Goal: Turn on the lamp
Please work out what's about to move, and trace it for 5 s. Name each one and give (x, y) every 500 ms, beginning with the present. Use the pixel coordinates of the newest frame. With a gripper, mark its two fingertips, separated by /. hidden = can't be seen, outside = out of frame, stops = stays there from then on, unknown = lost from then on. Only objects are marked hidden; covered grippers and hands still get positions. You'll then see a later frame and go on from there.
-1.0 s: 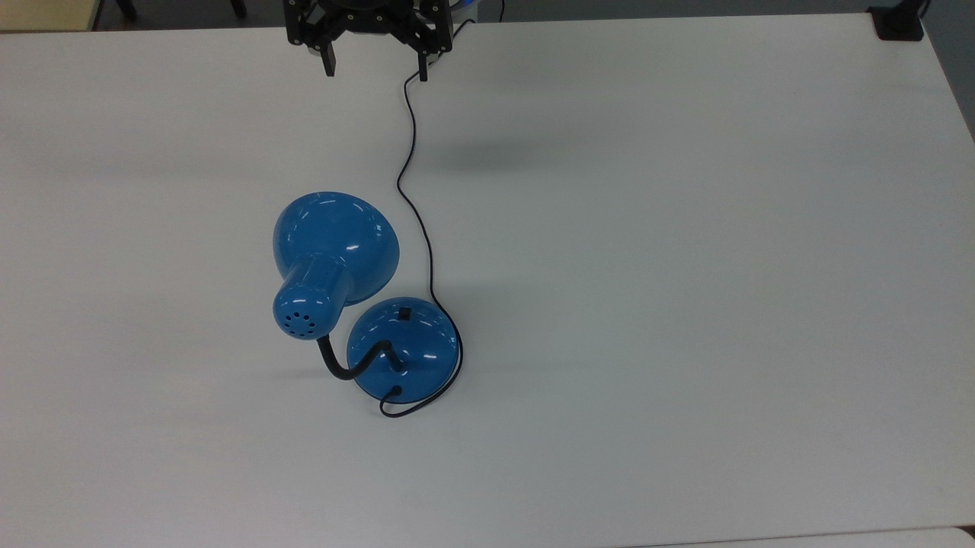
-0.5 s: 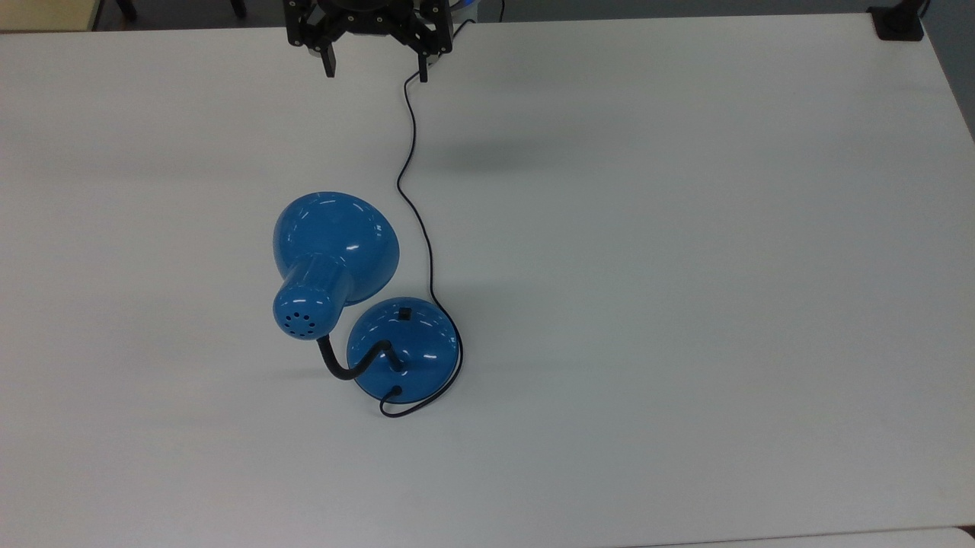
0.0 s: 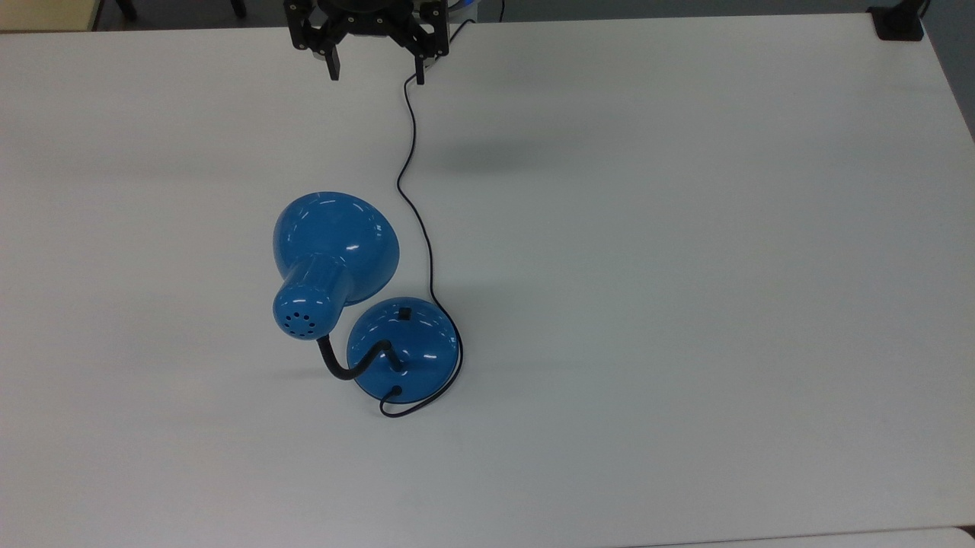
gripper: (341, 74)/(418, 78) (374, 84)/(388, 84) (382, 87)/(383, 87) (402, 135)/(403, 135) (404, 224)/(405, 224) (405, 276)/(406, 276) (406, 305)/(406, 305) (407, 318)/(408, 318) (408, 322)/(409, 322) stops

